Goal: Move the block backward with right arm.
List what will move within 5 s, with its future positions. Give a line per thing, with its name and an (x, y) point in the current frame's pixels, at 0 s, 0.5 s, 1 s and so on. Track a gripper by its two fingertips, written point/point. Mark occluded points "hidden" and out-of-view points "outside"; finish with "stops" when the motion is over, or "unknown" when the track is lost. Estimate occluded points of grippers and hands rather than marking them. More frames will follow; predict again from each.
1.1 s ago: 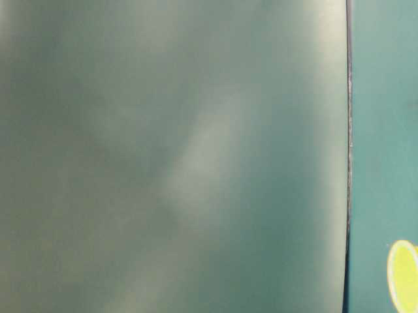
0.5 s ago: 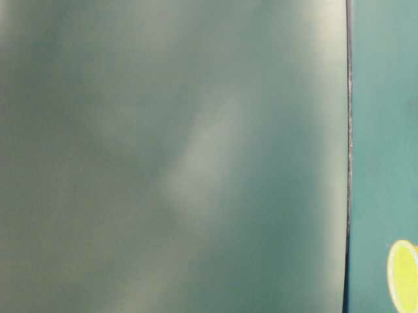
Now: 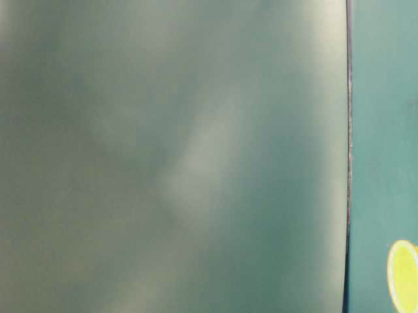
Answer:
orange block: hidden hidden hidden hidden hidden hidden hidden hidden (377, 76) (365, 81) (344, 90)
black robot gripper: outside outside (374, 78)/(356, 84) (417, 73)/(406, 77) outside outside outside outside (385, 78)/(375, 81) (372, 82)/(365, 83) (350, 92)/(344, 89)

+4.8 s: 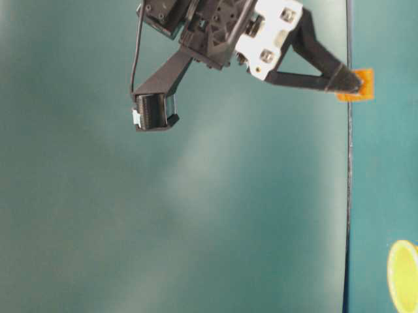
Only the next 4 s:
orange block: (355, 85) (326, 98) (300, 108) (286, 105) (284, 102) stops
black robot gripper: (361, 86)/(356, 85) (330, 101)/(324, 96) (303, 113)/(297, 104) (289, 111)/(284, 100) (287, 108)/(281, 98) stops

